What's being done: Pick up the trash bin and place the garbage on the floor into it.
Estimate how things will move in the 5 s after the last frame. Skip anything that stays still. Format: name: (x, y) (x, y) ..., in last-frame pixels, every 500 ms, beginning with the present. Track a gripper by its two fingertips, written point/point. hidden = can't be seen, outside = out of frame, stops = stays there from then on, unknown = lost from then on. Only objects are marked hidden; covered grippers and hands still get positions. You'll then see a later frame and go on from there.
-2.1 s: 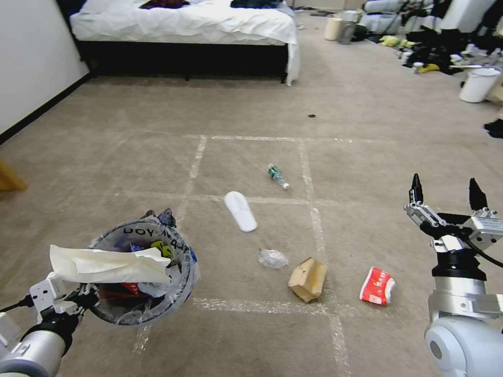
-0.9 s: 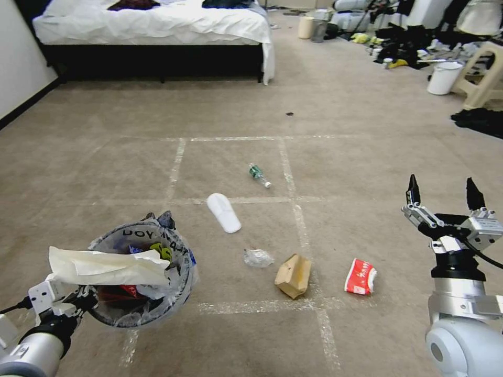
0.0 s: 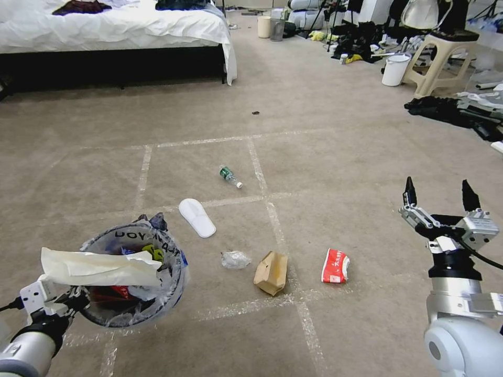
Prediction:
brown paper bag: (271, 273) (272, 288) (272, 287) (272, 287) (272, 287) (272, 287) (272, 288) (281, 273) (226, 197) (144, 225) (133, 253)
crumpled clear plastic wrap: (235, 260) (235, 274) (235, 273) (235, 273) (235, 273) (235, 273) (235, 273) (235, 273) (235, 273) hidden hidden
robot's right gripper: (467, 184)/(411, 179) (462, 184)/(407, 180) (399, 260)/(364, 247) (353, 257)/(326, 243) (309, 274)/(284, 263) (289, 280)/(266, 272) (283, 283)/(272, 279) (286, 272)/(286, 272) (225, 175)/(225, 175) (141, 218)/(141, 218) (140, 250)/(140, 250)

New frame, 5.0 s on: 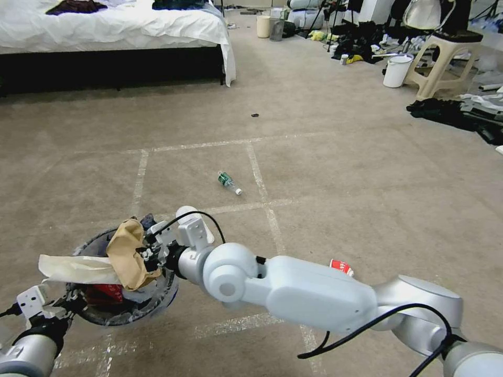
mesh trash bin with plastic liner: (123, 276) (122, 278) (126, 277) (129, 279) (131, 280) (131, 279) (132, 280) (131, 282) (128, 283) stops
brown paper bag: (134, 254) (131, 272) (132, 265) (138, 268) (142, 273) (142, 271) (143, 272) (142, 274) (139, 275) stops
long cream paper wrapper: (94, 270) (94, 278) (96, 277) (97, 278) (99, 278) (99, 276) (99, 277) (97, 280) (94, 282) stops
robot's left gripper: (84, 282)/(85, 282) (86, 282)/(87, 282) (88, 282)/(89, 282) (89, 284)/(89, 283) (89, 284)/(90, 284) (89, 281)/(89, 281) (90, 282)/(91, 282) (89, 286)/(89, 286) (85, 289)/(85, 289) stops
robot's right gripper: (139, 253)/(139, 253) (138, 266)/(138, 266) (150, 248)/(134, 257) (161, 238)/(125, 259) (154, 206)/(113, 225) (242, 161)/(210, 172) (274, 204)/(257, 226) (282, 246)/(271, 271) (261, 247)/(251, 271) (245, 255)/(236, 277) (234, 266)/(229, 277)

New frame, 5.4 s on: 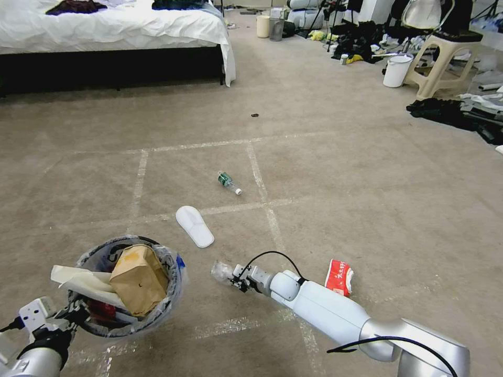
crumpled clear plastic wrap: (225, 273) (225, 258) (185, 182) (111, 231) (104, 280) (123, 287) (128, 287) (133, 286) stops
robot's right gripper: (233, 271)/(230, 277) (232, 258)/(232, 258) (189, 184)/(189, 184) (117, 236)/(117, 236) (126, 286)/(126, 286) (140, 295)/(139, 296) (148, 283)/(142, 290) (155, 269)/(133, 299) (162, 266)/(134, 304) (159, 262)/(133, 300) (152, 263)/(128, 302)

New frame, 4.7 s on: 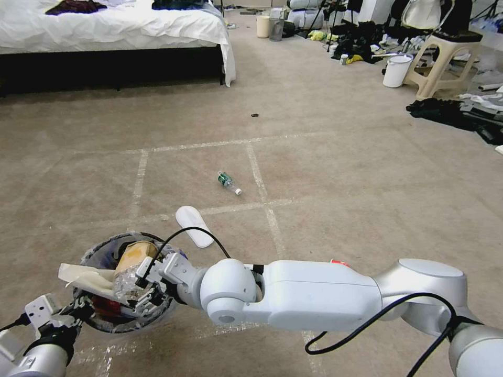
crumpled clear plastic wrap: (136, 285) (134, 286) (142, 280) (141, 279) (139, 268) (138, 262) (136, 274) (143, 280) (157, 282) (162, 280) (163, 273)
robot's right gripper: (155, 261)/(130, 300) (151, 260)/(126, 299) (155, 250)/(131, 290) (151, 248)/(127, 288) (144, 237)/(119, 276) (138, 231)/(111, 271) (139, 244)/(114, 286) (145, 256)/(120, 300) (160, 265)/(132, 307) (166, 255)/(140, 296) (167, 246)/(143, 284)

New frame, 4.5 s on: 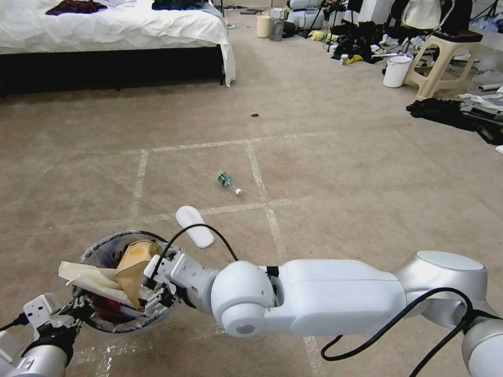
crumpled clear plastic wrap: (162, 280) (163, 273) hidden hidden (162, 280) (169, 276) hidden hidden hidden hidden (112, 258)
robot's right gripper: (166, 255)/(140, 296) (167, 246)/(143, 284) (150, 237)/(125, 274) (150, 248)/(122, 287) (171, 266)/(140, 305) (192, 261)/(165, 297) (177, 253)/(150, 289) (158, 226)/(132, 263) (143, 222)/(118, 260) (137, 229)/(108, 271) (143, 244)/(110, 288)

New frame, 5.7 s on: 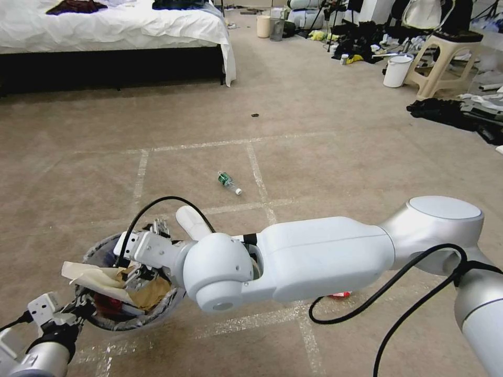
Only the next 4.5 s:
crumpled clear plastic wrap: hidden (138, 230) (121, 221) (111, 219) (137, 253) (148, 264) (159, 274) (161, 276) (156, 273) (149, 265)
robot's right gripper: (144, 224)/(125, 268) (126, 206)/(117, 253) (109, 194)/(111, 242) (112, 202)/(112, 250) (132, 231)/(125, 281) (150, 255)/(139, 303) (154, 262)/(141, 307) (145, 246)/(133, 288) (142, 242)/(134, 281) (132, 231)/(124, 271)

